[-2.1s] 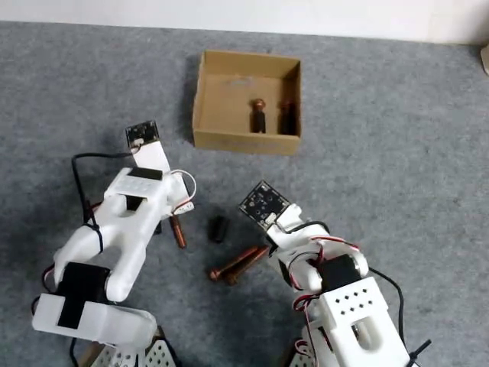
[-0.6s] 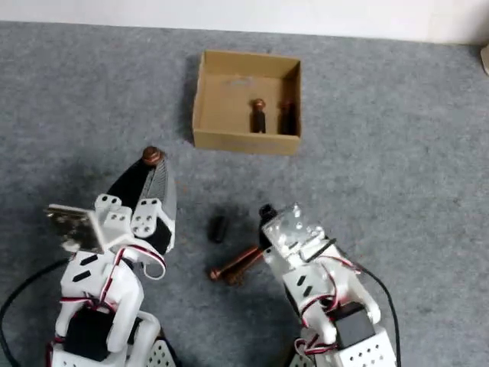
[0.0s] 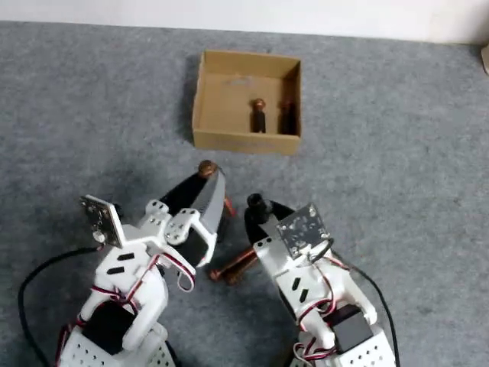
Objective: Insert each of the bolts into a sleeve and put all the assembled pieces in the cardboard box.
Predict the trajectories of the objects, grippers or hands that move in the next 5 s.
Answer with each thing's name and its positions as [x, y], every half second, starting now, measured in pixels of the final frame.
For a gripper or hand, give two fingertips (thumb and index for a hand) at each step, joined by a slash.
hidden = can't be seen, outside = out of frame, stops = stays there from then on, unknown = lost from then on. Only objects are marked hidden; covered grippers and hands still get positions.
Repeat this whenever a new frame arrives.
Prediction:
copper bolt: [219, 189] [224, 190] [228, 190] [238, 203] [251, 217] [256, 220] [258, 224] [259, 224] [265, 227] [276, 148] hidden
black sleeve: [259, 208] [254, 214] [248, 223] [249, 222] [253, 219] [256, 219] [258, 222] [258, 222] [264, 225] [276, 147] hidden
left gripper: [204, 171]/[220, 168] [209, 170]/[225, 167] [212, 171]/[228, 168] [223, 182]/[238, 181] [236, 197]/[259, 201] [234, 196]/[270, 206] [221, 190]/[250, 196] [206, 182]/[216, 186] [171, 160]/[177, 159] stops
right gripper: [248, 209]/[267, 200] [242, 214]/[261, 204] [234, 221]/[253, 210] [237, 220]/[255, 209] [242, 217]/[260, 207] [244, 216]/[262, 206] [245, 216]/[263, 206] [245, 216]/[264, 206] [251, 218]/[270, 209] [264, 149]/[284, 140] [271, 123]/[289, 117]

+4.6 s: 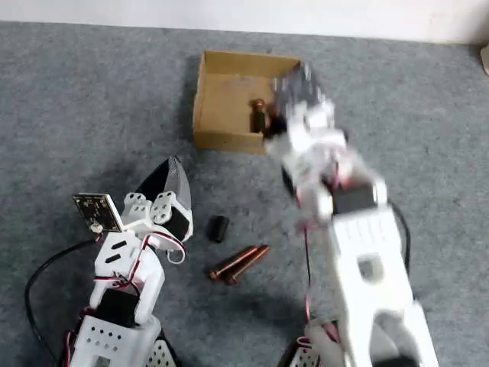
cardboard box: [248, 102] [248, 102] [248, 102] [255, 104] [260, 105] stops
copper bolt with black sleeve: [259, 118] [259, 118] [259, 118] hidden hidden [274, 121] stops
left gripper: [170, 158]/[176, 156] [170, 158]/[176, 157] [170, 158]/[176, 157] [170, 158]/[176, 157] [164, 157]/[169, 155] [153, 155]/[159, 153] [151, 154]/[157, 153] [129, 155]/[134, 153] [118, 155]/[123, 153] [111, 155]/[116, 152] [105, 155]/[110, 152]
right gripper: [267, 131]/[287, 122] [272, 121]/[289, 116] [272, 120]/[288, 117] [268, 123]/[290, 120] [272, 123]/[297, 119] [280, 122]/[304, 118] [260, 217]/[274, 203] [245, 261]/[249, 239] [231, 256]/[242, 239] [217, 243]/[238, 235] [207, 232]/[237, 230]
human hand: outside [336, 358]/[322, 346] [329, 355]/[307, 352] outside outside outside outside outside outside outside outside

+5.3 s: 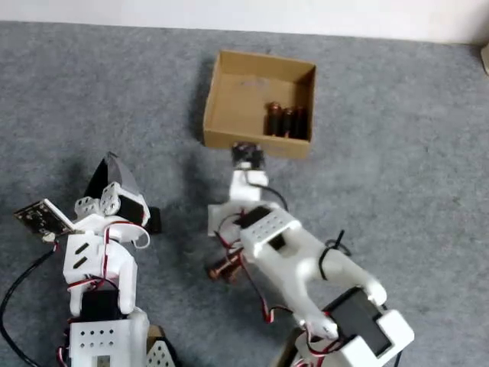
black sleeve: hidden [223, 230] hidden hidden hidden hidden hidden hidden hidden [303, 176] [317, 197]
left gripper: [105, 155]/[110, 152] [105, 155]/[110, 152] [105, 155]/[110, 152] [105, 155]/[110, 152] [102, 153]/[106, 150] [101, 152]/[105, 149] [101, 152]/[105, 149] [101, 152]/[105, 149] [106, 153]/[111, 150] [120, 154]/[125, 152] [121, 158]/[127, 156]
right gripper: [215, 227]/[243, 226] [220, 234]/[251, 229] [213, 229]/[244, 225] [212, 223]/[244, 228] [212, 222]/[243, 232] [218, 226]/[241, 234] [224, 230]/[243, 237] [229, 232]/[246, 236] [249, 216]/[268, 219] [292, 178]/[312, 176] [306, 199]/[325, 198]

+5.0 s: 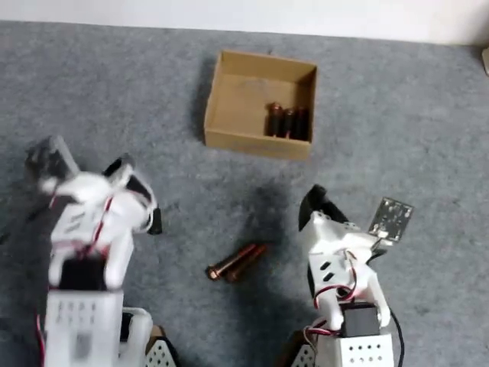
copper bolt: [231, 261] [231, 261] [231, 261] [231, 261] [231, 261] hidden hidden hidden hidden [231, 262] [214, 238]
left gripper: [121, 158]/[127, 156] [182, 215]/[188, 215] [204, 242]/[212, 241] [196, 242]/[206, 241] [199, 253]/[213, 263] [210, 263]/[225, 279] [215, 266]/[229, 284] [214, 263]/[227, 281] [213, 263]/[223, 280] [212, 263]/[220, 276] [196, 243]/[204, 252]

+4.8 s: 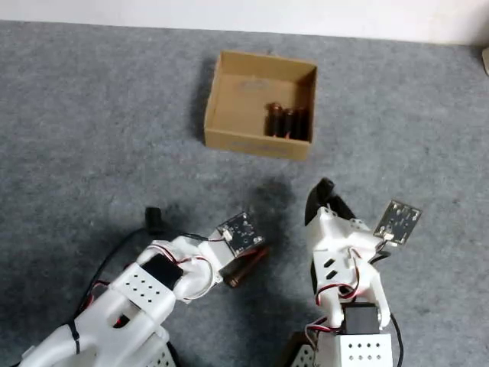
copper bolt: [231, 264] [187, 200] [134, 206] [99, 207] [67, 193] [106, 208] [129, 217] stops
left gripper: [213, 265]/[220, 276] [171, 210]/[181, 216] [125, 215]/[135, 214] [94, 215]/[102, 205] [59, 189]/[66, 175] [73, 191]/[100, 163] [85, 201]/[130, 181] [37, 232]/[57, 229] [26, 231]/[34, 222] [67, 249]/[60, 239] [91, 244]/[102, 277]

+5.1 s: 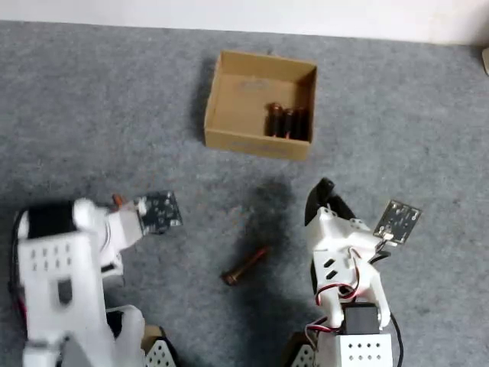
left gripper: [96, 243]/[111, 284] [116, 223]/[128, 284] [128, 218]/[137, 271] [123, 217]/[134, 244] [119, 216]/[132, 236] [114, 215]/[127, 238] [110, 212]/[122, 236] [106, 206]/[119, 234] [107, 204]/[129, 232] [115, 202]/[151, 214] [114, 201]/[161, 197]

